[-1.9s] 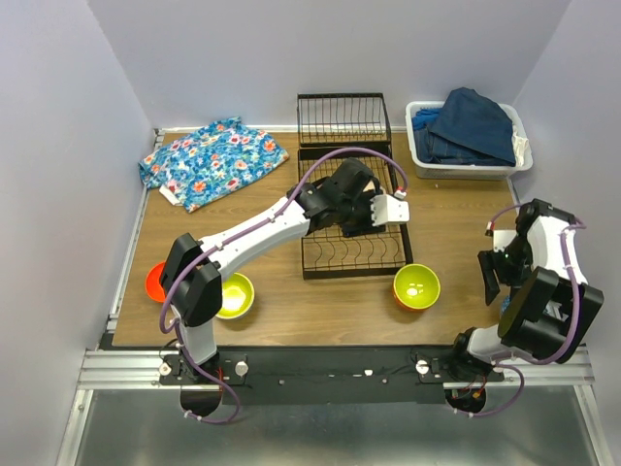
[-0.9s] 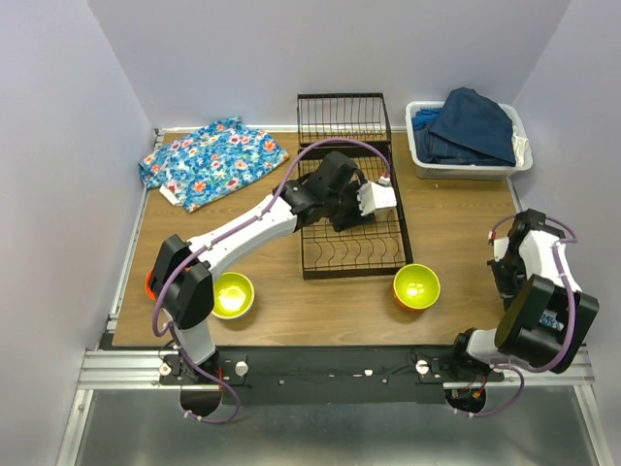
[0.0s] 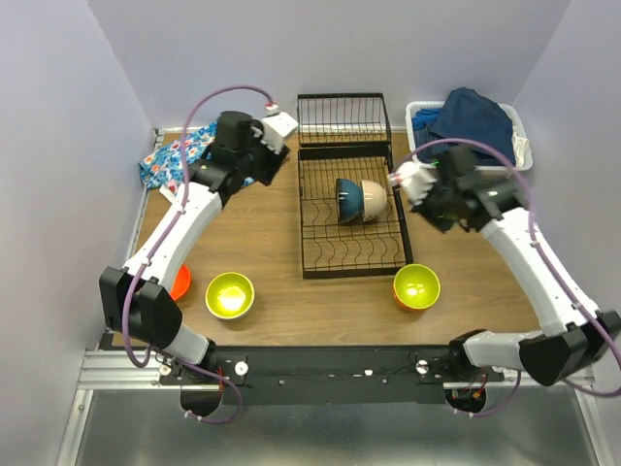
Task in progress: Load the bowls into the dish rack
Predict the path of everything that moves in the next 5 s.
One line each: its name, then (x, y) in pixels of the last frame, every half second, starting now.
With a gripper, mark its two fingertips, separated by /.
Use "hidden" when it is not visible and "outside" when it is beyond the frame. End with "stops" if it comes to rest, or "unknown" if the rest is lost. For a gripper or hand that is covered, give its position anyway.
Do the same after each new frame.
blue and red patterned bowl: hidden (316, 266) (316, 293) (314, 300) hidden hidden hidden (317, 293) (317, 270) (319, 190) (322, 182)
robot's left gripper: (267, 157)/(280, 168) (224, 169)/(240, 179) (209, 186)/(226, 197) (225, 210)/(240, 226) (273, 260)/(277, 280) (309, 301)/(308, 320) (319, 310)/(318, 326) (320, 323)/(320, 323) (321, 308)/(321, 308) (324, 200)/(324, 200) (318, 173)/(318, 173)
robot's right gripper: (430, 219)/(430, 219) (334, 286)/(334, 286) (336, 312)/(336, 312) (349, 315)/(340, 302) (388, 239)/(401, 219) (451, 224)/(476, 221) (459, 225)/(485, 225) (463, 225)/(489, 225) (458, 224)/(483, 224) (444, 221)/(468, 221) (454, 218)/(478, 218)

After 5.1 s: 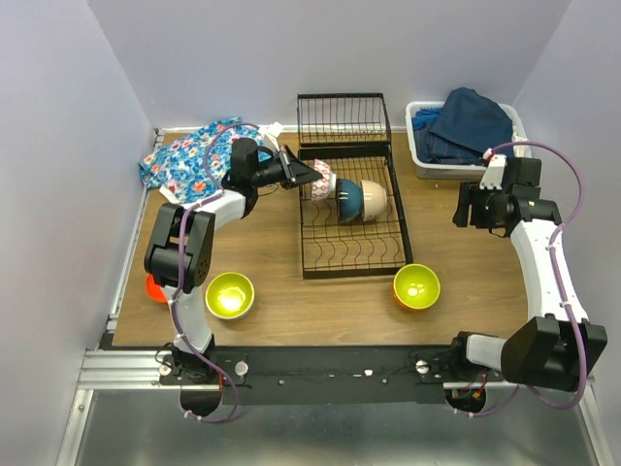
blue and red patterned bowl: (323, 181) (326, 190) (327, 201) (329, 198) (331, 203) stops
robot's left gripper: (322, 174)/(322, 174) (322, 182)/(322, 182) (323, 192)/(323, 192) (326, 187)/(326, 187) (328, 194)/(328, 193) (329, 194)/(333, 190) (306, 198)/(314, 194) (231, 210)/(247, 217) (203, 234)/(218, 246) (200, 228)/(218, 239) (198, 232)/(216, 242)
robot's right gripper: (455, 219)/(479, 219) (457, 214)/(481, 214) (456, 215)/(479, 215) (455, 218)/(478, 218) (453, 222)/(476, 222) (452, 230)/(474, 230) (451, 231)/(474, 231) (450, 224)/(473, 224) (443, 250)/(459, 242) (422, 276)/(431, 264) (427, 270)/(434, 260)

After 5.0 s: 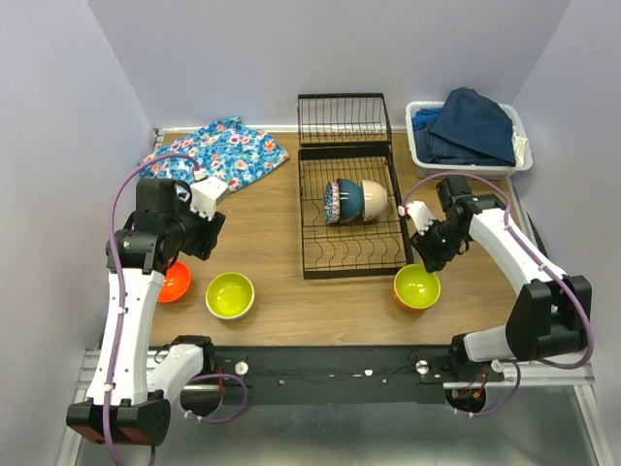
orange bowl: (168, 282) (168, 282) (168, 282) (168, 282) (168, 282) hidden hidden hidden hidden hidden (253, 205)
lime green bowl: (416, 286) (422, 284) (430, 279) (428, 284) stops
robot's left gripper: (198, 232)/(216, 242) (199, 235)/(217, 246) (202, 235)/(219, 245) (204, 235)/(221, 246) (204, 243)/(222, 254) (194, 264)/(210, 277) (176, 295)/(192, 306) (169, 292)/(183, 300) (180, 295)/(182, 296) (178, 251)/(178, 251) (258, 213)/(258, 213)
robot's right gripper: (427, 270)/(434, 260) (432, 267)/(432, 267) (430, 244)/(430, 244) (420, 257)/(428, 247) (428, 276)/(437, 266) (428, 273)/(437, 262) (427, 272)/(437, 262) (428, 274)/(437, 264) (429, 275)/(438, 265) (422, 262)/(432, 252) (422, 248)/(432, 239)

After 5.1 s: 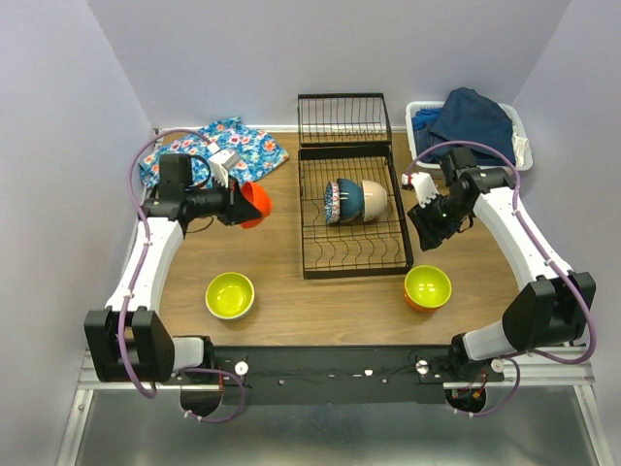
orange bowl: (253, 205) (306, 181) (310, 186) (310, 192) (312, 199) stops
robot's left gripper: (263, 212)/(263, 212) (303, 176)/(303, 176) (306, 178)/(306, 178) (308, 188)/(308, 188) (310, 199)/(310, 199) (303, 205)/(307, 205) (291, 204)/(299, 205) (262, 195)/(274, 205) (230, 273)/(241, 292) (225, 289)/(236, 306) (237, 301)/(245, 317)
robot's right gripper: (422, 248)/(433, 238) (432, 248)/(444, 238) (434, 249)/(447, 239) (433, 241)/(446, 232) (432, 245)/(445, 236) (431, 244)/(444, 235) (433, 248)/(446, 238) (437, 251)/(451, 241) (439, 239)/(457, 227) (433, 253)/(449, 240) (431, 254)/(447, 241)

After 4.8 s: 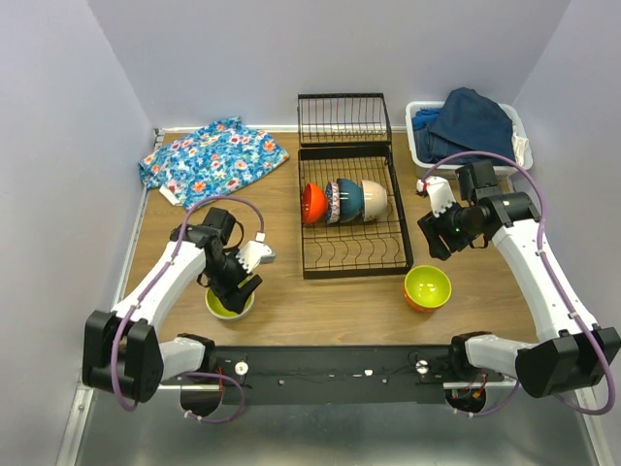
lime green bowl: (230, 294) (229, 296) (232, 298) (237, 300) (238, 300) (238, 302) (241, 296) (244, 285) (245, 282) (291, 260) (357, 233)
white bowl: (230, 297) (229, 298) (232, 299) (238, 301) (239, 302) stops
robot's left gripper: (232, 294)/(242, 311) (242, 307)/(247, 322) (244, 306)/(250, 321) (253, 317)/(254, 323) (254, 314)/(256, 322) (247, 320)/(249, 329) (252, 326)/(252, 326) (250, 305)/(250, 305) (248, 299)/(248, 299) (272, 268)/(272, 268) (357, 244)/(357, 244)
robot's right gripper: (431, 254)/(447, 241) (431, 254)/(447, 241) (431, 255)/(447, 241) (432, 258)/(447, 245) (432, 260)/(448, 247) (432, 261)/(448, 248) (431, 260)/(447, 247) (431, 260)/(447, 246) (431, 260)/(447, 246) (433, 263)/(449, 250) (457, 247)/(485, 241)

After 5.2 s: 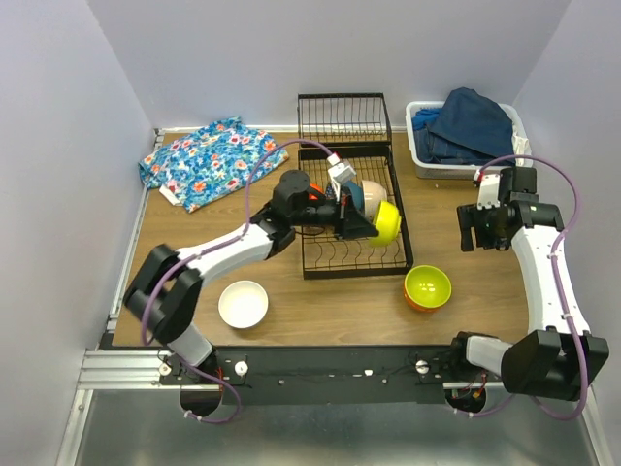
lime green bowl: (384, 223) (395, 226) (394, 238) (395, 242) (398, 241) (393, 236) (389, 239) (377, 241) stops
robot's left gripper: (379, 231)/(379, 231) (395, 219)/(395, 219) (394, 248)/(394, 248) (394, 250)/(394, 250) (399, 249)/(399, 249) (388, 240)/(388, 240) (386, 245)/(386, 245) (377, 244)/(381, 247) (361, 244)/(367, 250) (299, 253)/(307, 267) (250, 298)/(253, 316)
robot's right gripper: (463, 247)/(492, 243) (467, 249)/(496, 247) (467, 251)/(495, 249) (466, 252)/(494, 250) (466, 254)/(493, 252) (465, 254)/(493, 252) (465, 254)/(492, 253) (463, 254)/(490, 253) (461, 252)/(487, 250) (457, 244)/(483, 242) (453, 239)/(478, 236)

